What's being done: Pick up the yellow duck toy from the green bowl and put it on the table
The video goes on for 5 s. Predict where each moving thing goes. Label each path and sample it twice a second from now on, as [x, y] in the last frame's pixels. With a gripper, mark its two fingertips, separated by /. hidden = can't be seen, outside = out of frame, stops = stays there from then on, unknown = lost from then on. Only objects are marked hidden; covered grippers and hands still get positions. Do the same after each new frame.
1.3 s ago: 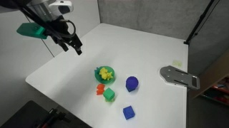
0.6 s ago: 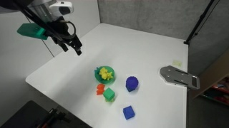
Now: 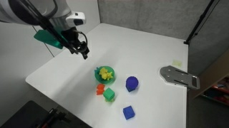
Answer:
yellow duck toy: [104, 73] [104, 73] [104, 73] [104, 73] [104, 73] [104, 73] [103, 70] [95, 62] [83, 65] [81, 72] [81, 79]
gripper: [86, 59]/[74, 54] [95, 61]/[83, 57] [104, 62]/[92, 60] [108, 67]/[97, 66] [109, 70]/[99, 70] [108, 73]/[99, 73] [106, 70]/[100, 70] [99, 62]/[93, 62] [86, 65]/[79, 65] [83, 72]/[78, 70] [85, 73]/[77, 71]

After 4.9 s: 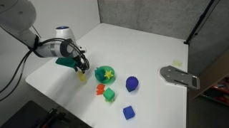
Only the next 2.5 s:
yellow duck toy: [82, 77] [79, 84] stops
gripper: [84, 73]/[78, 71] [87, 72]/[78, 69] [93, 68]/[84, 65] [99, 63]/[88, 59] [101, 56]/[88, 52] [93, 44]/[78, 39]

